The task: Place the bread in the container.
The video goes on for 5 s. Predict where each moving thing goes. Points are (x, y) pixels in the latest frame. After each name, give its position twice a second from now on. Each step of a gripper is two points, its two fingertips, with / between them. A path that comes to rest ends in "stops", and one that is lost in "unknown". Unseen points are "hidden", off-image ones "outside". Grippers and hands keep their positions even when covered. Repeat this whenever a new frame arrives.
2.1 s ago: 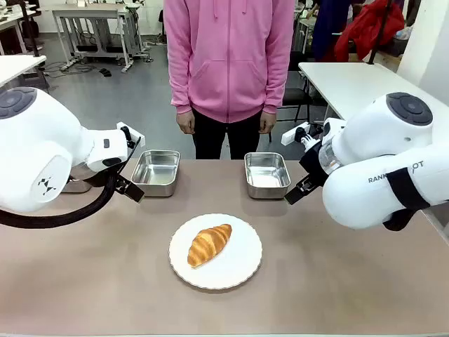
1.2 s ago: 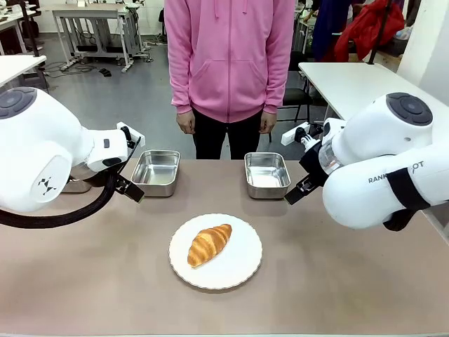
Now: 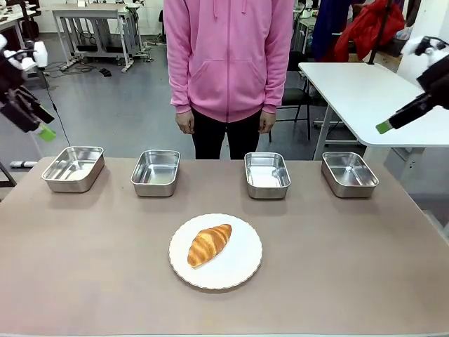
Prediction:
robot's left gripper: (58, 139)/(57, 122) (52, 143)/(54, 125) (34, 129)/(38, 114) (8, 115)/(17, 104) outside/(6, 95) (2, 104)/(8, 91) (6, 99)/(11, 86) stops
robot's right gripper: (396, 117)/(377, 129) (399, 118)/(381, 131) (418, 101)/(400, 113) (437, 94)/(423, 103) (441, 95)/(427, 102) stops

